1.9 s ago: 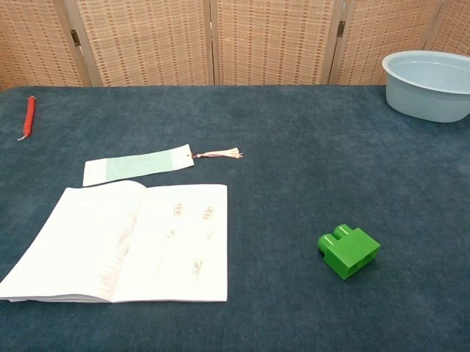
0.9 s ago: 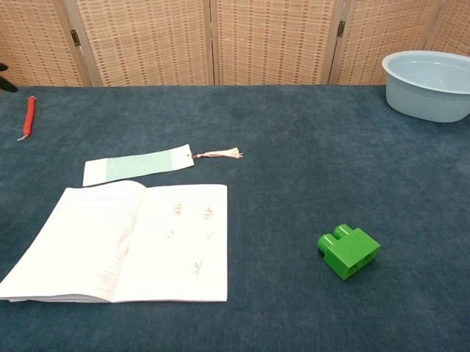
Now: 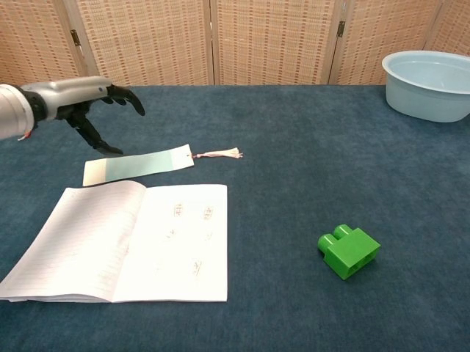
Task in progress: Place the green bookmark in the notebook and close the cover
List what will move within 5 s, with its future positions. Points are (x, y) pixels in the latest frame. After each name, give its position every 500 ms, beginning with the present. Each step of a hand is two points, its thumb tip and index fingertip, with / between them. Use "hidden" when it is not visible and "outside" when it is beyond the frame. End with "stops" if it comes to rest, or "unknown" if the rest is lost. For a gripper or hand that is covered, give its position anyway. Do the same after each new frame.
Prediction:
silver and black robot hand: (123, 153)/(144, 115) (138, 169)/(157, 130) (140, 175)/(159, 132) (138, 181)/(158, 136) (125, 176)/(144, 134) (120, 174)/(141, 136) (121, 173)/(140, 142) (123, 173)/(140, 146) (125, 173)/(140, 149) stops

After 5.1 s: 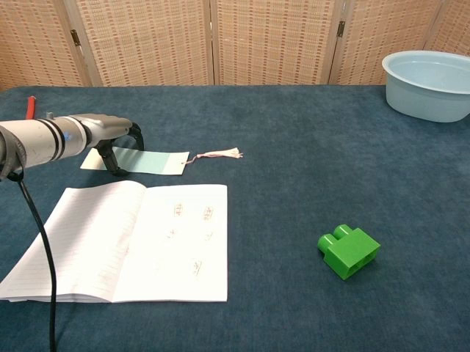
green bookmark with tassel: (138, 161) (142, 155) (157, 140) (182, 153) (186, 234) (180, 265) (171, 250) (159, 239) stops
silver and black robot hand: (128, 173)/(142, 151) (131, 166)/(146, 144) (142, 153)/(163, 127) (155, 163)/(191, 131) (148, 229)/(202, 197) (143, 252)/(200, 226) (140, 239)/(190, 221) (131, 228)/(178, 217) (132, 227)/(178, 216) (131, 224)/(185, 205) (137, 238)/(183, 230)

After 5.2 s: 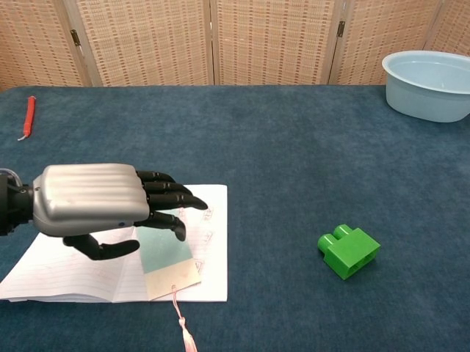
green bookmark with tassel: (162, 239) (162, 239) (161, 239) (157, 239) (151, 239) (149, 240) (149, 240) (149, 240) (149, 240) (150, 241) (151, 244)
silver and black robot hand: (140, 244)/(182, 241) (155, 262)/(197, 257) (158, 272)/(196, 268) (149, 279)/(186, 274) (139, 282)/(176, 277) (139, 263)/(175, 258) (146, 216)/(177, 208) (145, 172)/(167, 162) (134, 184)/(156, 175) (139, 191)/(160, 182) (143, 193)/(164, 185)

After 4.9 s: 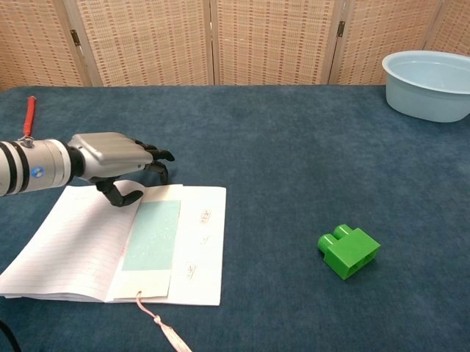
green bookmark with tassel: (151, 243) (151, 244) (151, 244) (151, 244) (151, 244) (151, 244) (151, 244) (152, 244) (160, 240) (175, 234) hidden
lined paper notebook: (124, 246) (124, 246) (124, 246) (124, 246) (124, 246) (124, 246) (124, 246) (125, 245) (134, 238) (156, 223) (191, 227)
silver and black robot hand: (143, 193)/(164, 185) (141, 195)/(162, 187) (131, 176)/(159, 163) (92, 171)/(131, 135) (45, 201)/(94, 150) (16, 248)/(75, 188) (0, 284)/(64, 220) (9, 293)/(75, 228) (37, 277)/(103, 206) (69, 235)/(135, 149) (155, 206)/(211, 124)

